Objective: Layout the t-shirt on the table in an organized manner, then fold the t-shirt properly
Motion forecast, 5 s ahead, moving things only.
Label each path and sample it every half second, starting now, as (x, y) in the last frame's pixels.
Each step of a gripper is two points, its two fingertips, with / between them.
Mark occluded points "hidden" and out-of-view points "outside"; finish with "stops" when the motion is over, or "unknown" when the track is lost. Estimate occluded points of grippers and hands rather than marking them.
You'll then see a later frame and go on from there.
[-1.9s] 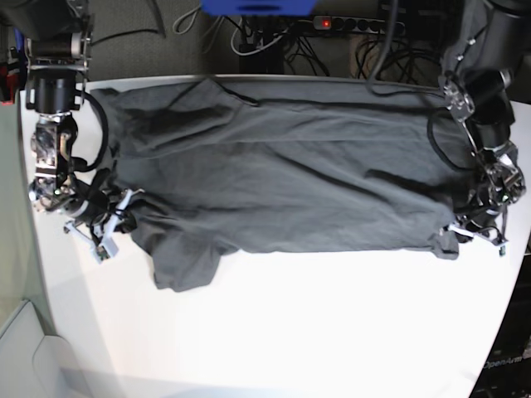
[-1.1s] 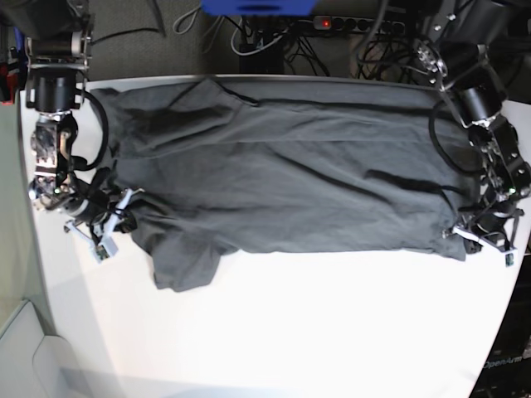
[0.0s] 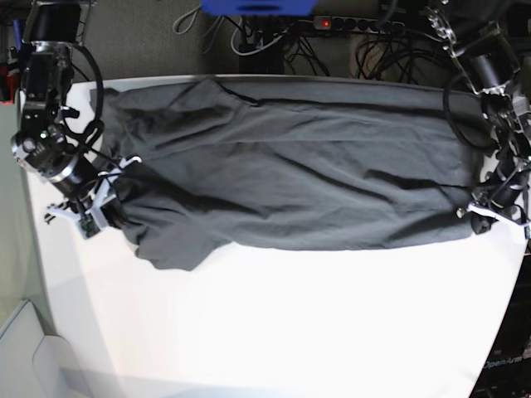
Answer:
dark grey t-shirt: (285, 167) (286, 161) (286, 160) (286, 160) (286, 160) (286, 160) (286, 159) (288, 157) (289, 155) (289, 152) (289, 147)
robot's left gripper: (475, 231)/(475, 232) (487, 227)/(486, 227) (503, 228)/(502, 229) (510, 221)/(490, 230) (486, 224)/(463, 232) (479, 227)/(455, 234) (462, 217)/(461, 218) (468, 230)/(466, 231) (483, 233)/(482, 233) (478, 221)/(477, 222) (486, 205)/(485, 205)
robot's right gripper: (128, 221)/(125, 223) (123, 220)/(120, 222) (123, 215)/(120, 217) (123, 215)/(120, 217) (123, 216)/(120, 218) (122, 216)/(120, 218) (122, 215)/(119, 217) (122, 216)/(119, 217) (122, 223)/(120, 225) (120, 215)/(118, 217) (110, 204)/(108, 205)

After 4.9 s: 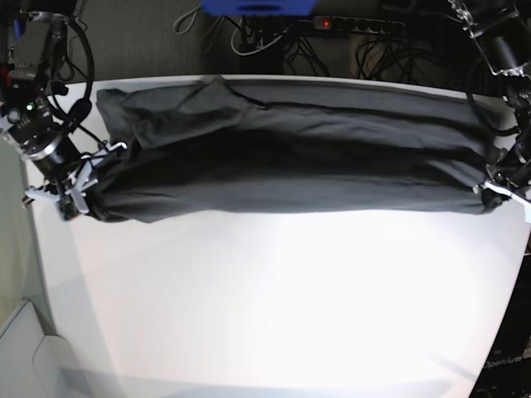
dark grey t-shirt: (289, 149) (289, 140) (287, 138) (287, 136) (285, 134) (284, 132) (282, 130) stops
robot's left gripper: (486, 206)/(486, 206) (488, 198)/(487, 198) (486, 187)/(485, 188) (491, 196)/(490, 196) (489, 178)/(488, 178) (486, 159)/(484, 159) (478, 145)/(477, 145) (487, 145)/(466, 144) (489, 146)/(465, 144) (488, 147)/(464, 145) (484, 145)/(460, 144)
robot's right gripper: (109, 212)/(106, 214) (117, 181)/(115, 183) (117, 181)/(114, 182) (109, 182)/(106, 183) (108, 172)/(105, 173) (110, 155)/(108, 157) (115, 145)/(112, 146) (115, 130)/(99, 140) (91, 148)/(72, 159) (146, 208)/(128, 221) (162, 205)/(146, 214)

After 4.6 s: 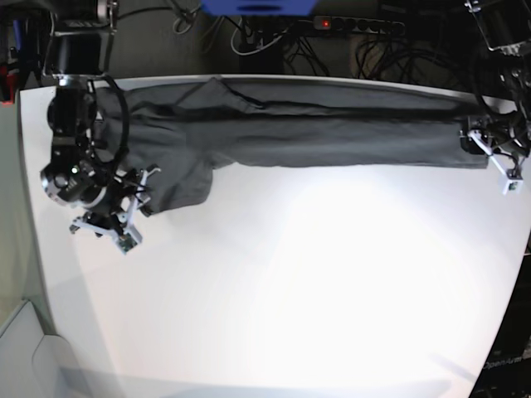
robot's left gripper: (488, 146)/(464, 144) (484, 146)/(460, 145) (484, 146)/(461, 145) (484, 149)/(460, 147) (483, 149)/(460, 147) (484, 149)/(460, 147) (479, 149)/(456, 143) (483, 150)/(457, 144) (502, 145)/(476, 139) (489, 143)/(463, 138) (486, 143)/(460, 137)
robot's right gripper: (152, 208)/(134, 220) (163, 205)/(148, 213) (154, 201)/(153, 202) (157, 174)/(155, 176) (119, 150)/(117, 151) (118, 121)/(117, 122) (128, 113)/(126, 114) (132, 111)/(120, 118) (135, 111)/(123, 117) (138, 113)/(126, 120) (139, 120)/(127, 126)

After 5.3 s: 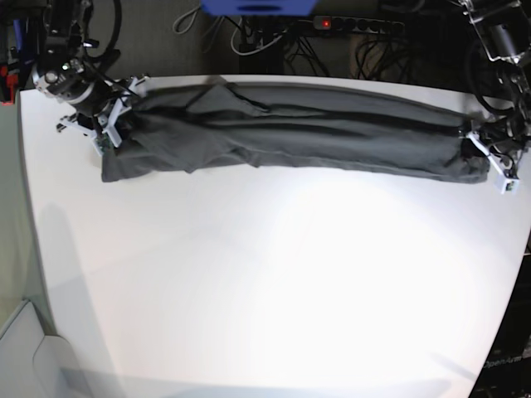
dark grey t-shirt: (289, 132) (287, 134) (265, 141) (244, 138) (241, 140) (238, 140) stops
robot's left gripper: (472, 147)/(461, 146) (466, 153)/(462, 152) (414, 199)/(410, 197) (317, 154)/(313, 152) (314, 160)/(310, 158) (284, 152)/(279, 149) (286, 153)/(279, 150) (269, 163)/(232, 144) (325, 184)/(290, 174) (282, 183)/(280, 182) (246, 143)/(243, 142)
robot's right gripper: (137, 121)/(125, 127) (137, 127)/(125, 133) (136, 128)/(124, 135) stops

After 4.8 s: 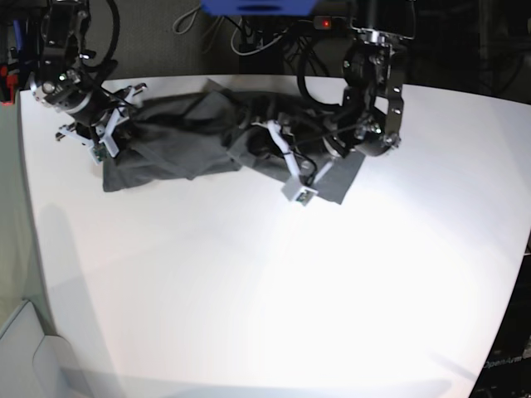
robot's left gripper: (254, 149)/(252, 148) (250, 150)/(248, 149) (380, 184)/(359, 181) (374, 172)/(348, 170) (350, 171)/(325, 169) (338, 165)/(333, 165) (348, 157)/(343, 157) stops
robot's right gripper: (136, 129)/(124, 135) (136, 133)/(124, 139) (135, 133)/(123, 139) (135, 133)/(123, 139) (135, 133)/(123, 139) (135, 132)/(123, 139) (125, 137)/(113, 144) (123, 151)/(91, 170) (132, 144)/(101, 160) (125, 147)/(120, 150) (109, 165)/(106, 167)

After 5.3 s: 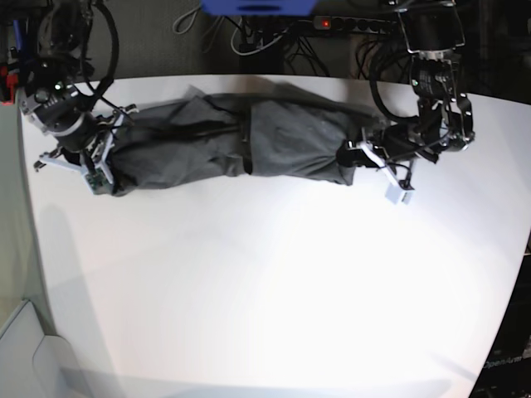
dark grey t-shirt: (232, 142) (230, 140) (230, 140) (230, 141) (231, 144) (231, 145) (231, 147) (230, 150) (224, 156) (233, 158) (245, 157)
robot's left gripper: (348, 157)/(343, 157) (348, 157)/(343, 157) (348, 158)/(343, 158) (348, 158)/(343, 158) (348, 158)/(343, 158) (348, 158)/(343, 158) (347, 170)/(342, 170) (350, 183)/(335, 183) (381, 185)/(357, 190) (388, 169)/(388, 170) (374, 166)/(374, 166)
robot's right gripper: (111, 162)/(108, 164) (114, 138)/(93, 150) (115, 143)/(82, 160) (121, 142)/(89, 155) (121, 143)/(94, 151) (117, 148)/(113, 149) (111, 144)/(107, 146) (109, 146)/(105, 147) (104, 175)/(100, 177) (141, 168)/(136, 171) (184, 165)/(179, 169)

